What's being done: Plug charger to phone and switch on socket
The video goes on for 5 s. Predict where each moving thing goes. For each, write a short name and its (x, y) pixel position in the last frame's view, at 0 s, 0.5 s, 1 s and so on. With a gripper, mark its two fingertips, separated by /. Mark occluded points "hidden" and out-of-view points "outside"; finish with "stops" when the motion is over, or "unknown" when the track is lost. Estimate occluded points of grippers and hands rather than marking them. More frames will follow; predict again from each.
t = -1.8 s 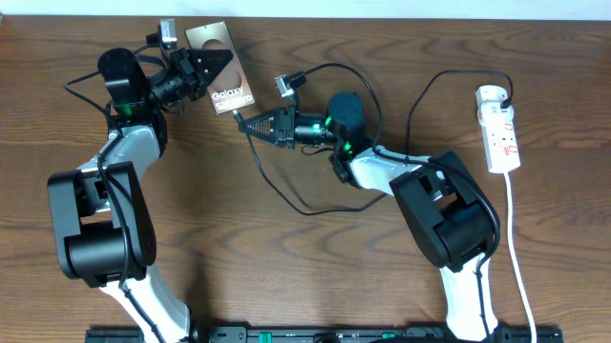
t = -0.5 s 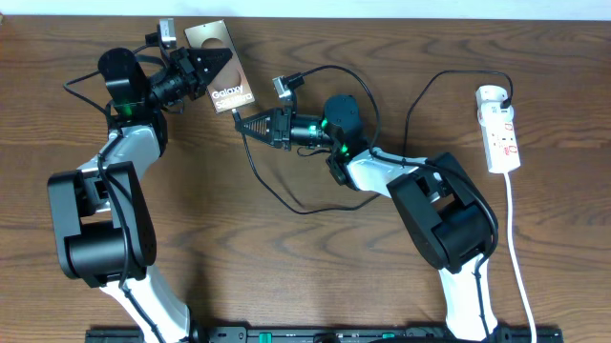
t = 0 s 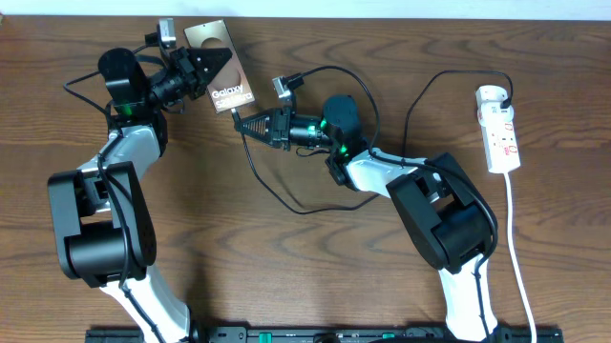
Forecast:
Galaxy smartphone: (220, 66) (198, 77) (190, 80) (191, 82) stops
black charger cable: (378, 195) (384, 199) (410, 217) (449, 205) (456, 208) (454, 214) stops
robot's left gripper: (232, 52)/(232, 52) (207, 63)/(208, 63) (201, 66)/(201, 66) (202, 68)/(202, 67) stops
robot's right gripper: (238, 124)/(238, 124) (246, 133)/(246, 133) (280, 168)/(280, 168) (354, 160)/(354, 160) (372, 161)/(372, 161) (370, 174)/(370, 174) (362, 177)/(380, 179) (364, 174)/(374, 175) (357, 177)/(367, 179) stops

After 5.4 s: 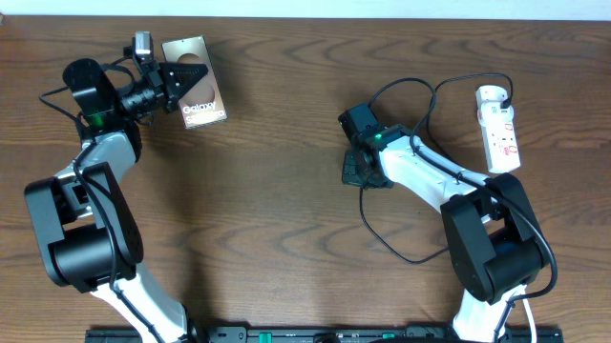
Galaxy smartphone: (195, 82) (195, 82) (204, 83) (224, 81) (237, 69) (239, 58) (237, 56) (236, 55) (237, 56) stops
black charger cable: (450, 217) (440, 219) (420, 208) (410, 204) (405, 198) (401, 192) stops
robot's left gripper: (206, 69)/(206, 68) (206, 69)/(206, 68) (209, 69)/(209, 69) (235, 66)/(235, 65) (246, 53)/(246, 52) (250, 41)/(250, 40) (241, 38)/(241, 37) (242, 39)/(242, 38) (251, 41)/(251, 40) stops
robot's right gripper: (361, 178)/(361, 178) (312, 168)/(312, 168) (274, 161)/(274, 161) (267, 152)/(267, 152) (262, 135)/(262, 135) (259, 119)/(259, 119) (260, 115)/(260, 115) stops

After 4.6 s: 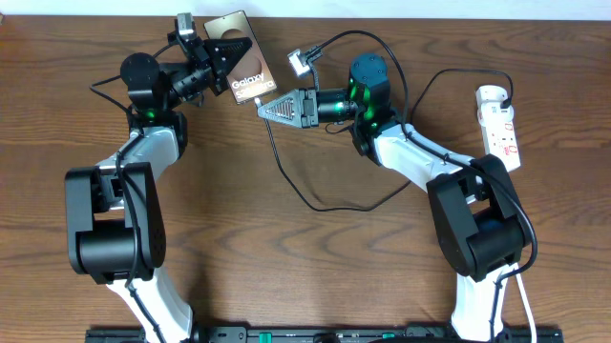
Galaxy smartphone: (241, 57) (240, 58) (240, 60) (239, 59) (237, 58) (235, 56) (236, 58) (237, 60) (237, 62) (235, 78) (224, 118)
black charger cable: (400, 190) (400, 190) (400, 191) (400, 190) (397, 190) (395, 189) (394, 188) (393, 188) (394, 187) (394, 188) (389, 198)
robot's left gripper: (251, 41)/(251, 40) (252, 43)/(252, 42) (252, 45)/(252, 44) (251, 43)/(251, 42) (249, 42)/(249, 41) (247, 41)/(247, 40) (248, 41)/(248, 40) (251, 47)/(251, 46) (254, 53)/(254, 53) (248, 60)/(248, 59) (223, 114)/(223, 114)
robot's right gripper: (260, 112)/(260, 112) (260, 113)/(260, 113) (261, 114)/(261, 114) (259, 114)/(259, 114) (259, 112)/(259, 112) (256, 108)/(256, 108) (255, 109)/(255, 109) (255, 112)/(255, 112) (261, 99)/(263, 102) (265, 95)/(274, 104) (286, 116)/(304, 124)

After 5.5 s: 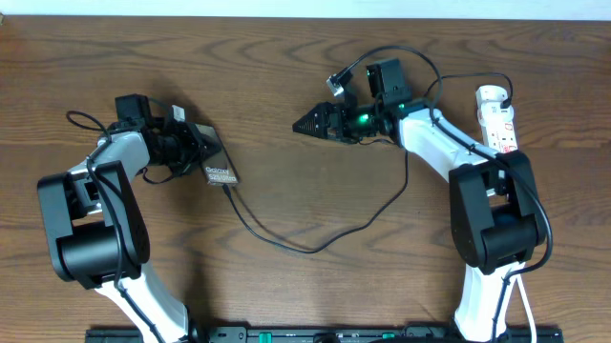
black charger cable: (385, 207) (384, 209) (384, 210) (390, 211) (392, 212) stops
robot's left gripper: (216, 149)/(217, 148) (211, 155)/(212, 154) (207, 160)/(211, 157) (202, 164)/(217, 153) (197, 173)/(217, 158) (180, 169)/(208, 152) (152, 146)/(193, 130) (158, 144)/(199, 131) stops
robot's right gripper: (295, 128)/(317, 133) (305, 131)/(339, 129) (305, 133)/(341, 130) (305, 133)/(341, 130) (305, 133)/(341, 130) (322, 130)/(360, 127) (449, 59)/(503, 71) (549, 77)/(585, 98) (513, 98)/(542, 112) (486, 102)/(518, 112) (489, 106)/(523, 117)

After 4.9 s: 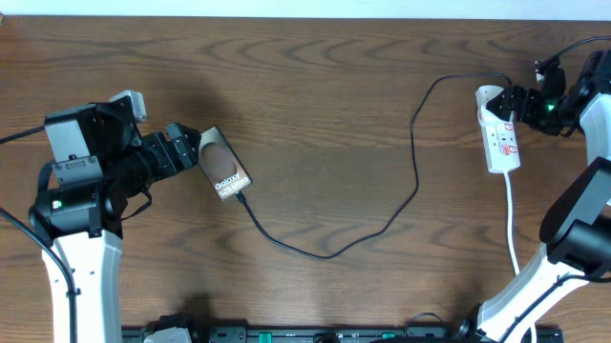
robot's right gripper: (489, 105)/(523, 116) (485, 111)/(518, 122) (480, 113)/(511, 126) (473, 109)/(506, 120) (473, 110)/(507, 121) (474, 113)/(510, 123) (473, 113)/(508, 124) (473, 113)/(507, 125) (471, 113)/(505, 126) (473, 115)/(507, 128) (541, 88)/(593, 107)

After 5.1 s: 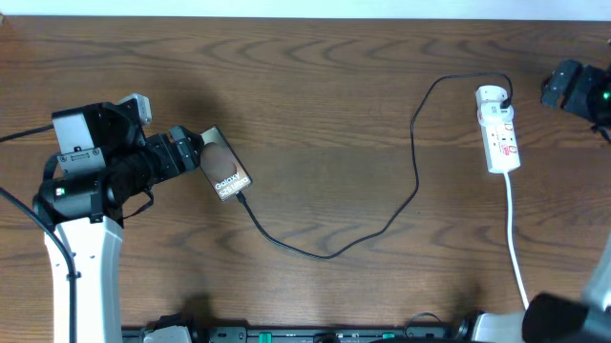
robot's left gripper: (162, 151)/(202, 138) (162, 151)/(202, 138) (162, 151)/(202, 138) (162, 170)/(203, 155) (159, 210)/(205, 202) (152, 188)/(200, 187) (155, 189)/(202, 189) (163, 196)/(207, 194) stops

